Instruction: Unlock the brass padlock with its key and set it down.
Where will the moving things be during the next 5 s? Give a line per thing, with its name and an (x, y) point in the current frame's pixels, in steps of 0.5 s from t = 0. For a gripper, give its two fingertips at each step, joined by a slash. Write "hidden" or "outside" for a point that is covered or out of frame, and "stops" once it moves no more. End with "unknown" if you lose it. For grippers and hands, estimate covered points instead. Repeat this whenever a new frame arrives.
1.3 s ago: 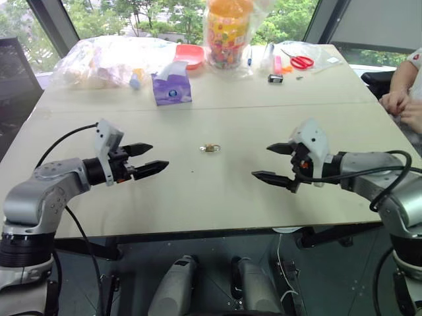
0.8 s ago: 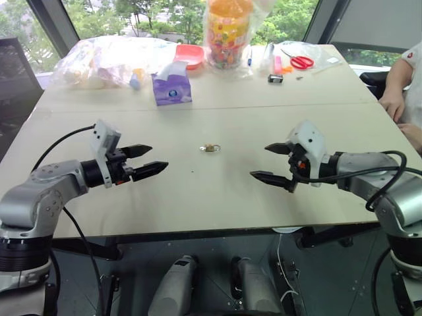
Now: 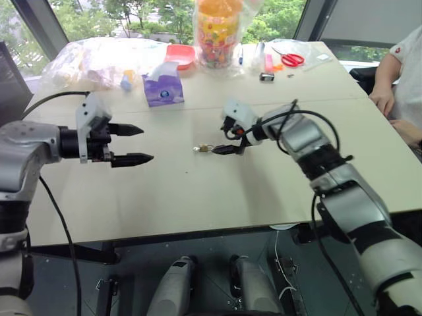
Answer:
brass padlock: (206, 148) (201, 148) (197, 148) (195, 128) (192, 105) (194, 104) (194, 106) (196, 113) (196, 114) (195, 110) (194, 107)
small silver key: (196, 149) (192, 149) (188, 147) (184, 128) (180, 106) (182, 105) (182, 106) (184, 113) (184, 114) (182, 111) (181, 108)
left gripper: (144, 131)/(154, 157) (140, 144)/(154, 169) (138, 149)/(154, 171) (148, 125)/(162, 141) (168, 107)/(176, 115) (177, 105)/(181, 110) (182, 105)/(183, 108) (185, 112)/(186, 114) (183, 112)/(187, 119) (189, 107)/(195, 117) (192, 105)/(197, 113)
right gripper: (221, 128)/(212, 151) (206, 137)/(199, 160) (195, 144)/(190, 152) (193, 123)/(191, 132) (191, 99)/(191, 112) (193, 98)/(193, 111) (193, 100)/(193, 113) (195, 107)/(195, 119) (195, 107)/(195, 120) (193, 104)/(194, 118) (197, 99)/(196, 126)

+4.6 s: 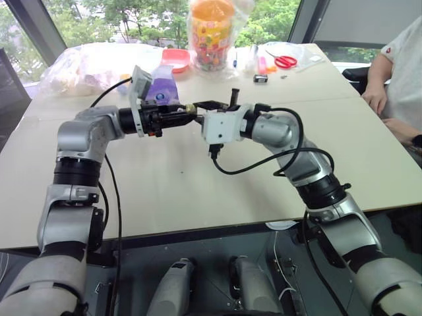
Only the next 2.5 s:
left gripper: (191, 107)/(197, 117) (192, 105)/(196, 112) (194, 104)/(197, 109) (196, 107)/(199, 112) (196, 109)/(199, 115) (198, 111)/(201, 117)
right gripper: (193, 104)/(194, 118) (199, 98)/(197, 128) (216, 73)/(201, 113) (225, 60)/(203, 100) (223, 79)/(205, 115) (226, 93)/(209, 126)

